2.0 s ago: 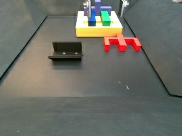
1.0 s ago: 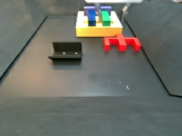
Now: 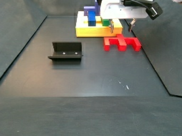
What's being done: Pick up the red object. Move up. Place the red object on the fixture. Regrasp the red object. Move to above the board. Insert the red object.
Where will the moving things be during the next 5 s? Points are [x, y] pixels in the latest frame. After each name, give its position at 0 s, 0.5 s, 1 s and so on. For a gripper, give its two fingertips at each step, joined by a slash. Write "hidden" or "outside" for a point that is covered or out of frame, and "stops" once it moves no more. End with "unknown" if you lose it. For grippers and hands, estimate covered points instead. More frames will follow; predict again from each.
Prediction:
red three-pronged block: [122, 42] [122, 42] [122, 42] [122, 42] [122, 42] [123, 42] [124, 42] [124, 42] [123, 38] [123, 34] [115, 30]
gripper: [111, 32]/[128, 31] [112, 36]/[129, 35] [113, 38]/[129, 36] [114, 39]/[130, 38] [113, 38]/[130, 37] [118, 38]/[125, 37] [118, 37]/[125, 37] [117, 37]/[125, 37] [115, 34]/[123, 34] [116, 27]/[124, 27] [108, 25]/[116, 24]

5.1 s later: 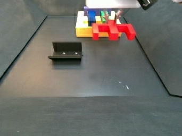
red three-pronged block: [113, 30] [103, 25] [92, 24] [81, 27] [73, 28] [67, 32] [64, 37] [62, 41] [64, 43] [65, 45] [65, 45]
gripper: [105, 23]/[114, 23] [96, 16]/[105, 16] [86, 16]/[95, 16] [77, 18]/[86, 19] [69, 19]/[79, 20] [63, 21]/[73, 21] [57, 27]/[67, 27] [58, 30]/[67, 31] [60, 33]/[69, 34] [56, 33]/[73, 34] [53, 30]/[74, 32]

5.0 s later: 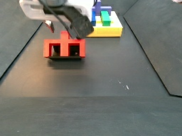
gripper: [53, 30]/[74, 32] [50, 26]/[72, 27] [48, 25]/[70, 26] [47, 23]/[69, 25] [49, 20]/[71, 21] [52, 28]/[74, 30] [55, 34]/[76, 36] [54, 35]/[75, 37] stops

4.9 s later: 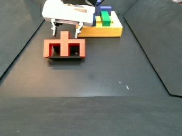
red three-pronged block: [65, 45] [64, 44] [64, 43] [66, 44] [65, 37] [57, 1] hidden hidden hidden hidden hidden
gripper: [55, 36]/[75, 38] [60, 36]/[69, 37] [61, 35]/[70, 36] [62, 36]/[71, 37] [62, 30]/[71, 31] outside outside outside outside outside outside

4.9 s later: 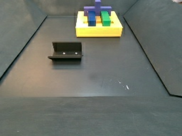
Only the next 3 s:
red three-pronged block: hidden [100, 0] [100, 5] [100, 9] [100, 12] [100, 13] [99, 17]
gripper: outside outside outside [96, 1]/[104, 1] [96, 5]/[103, 5] [95, 6]/[103, 6] [94, 11]/[101, 10]

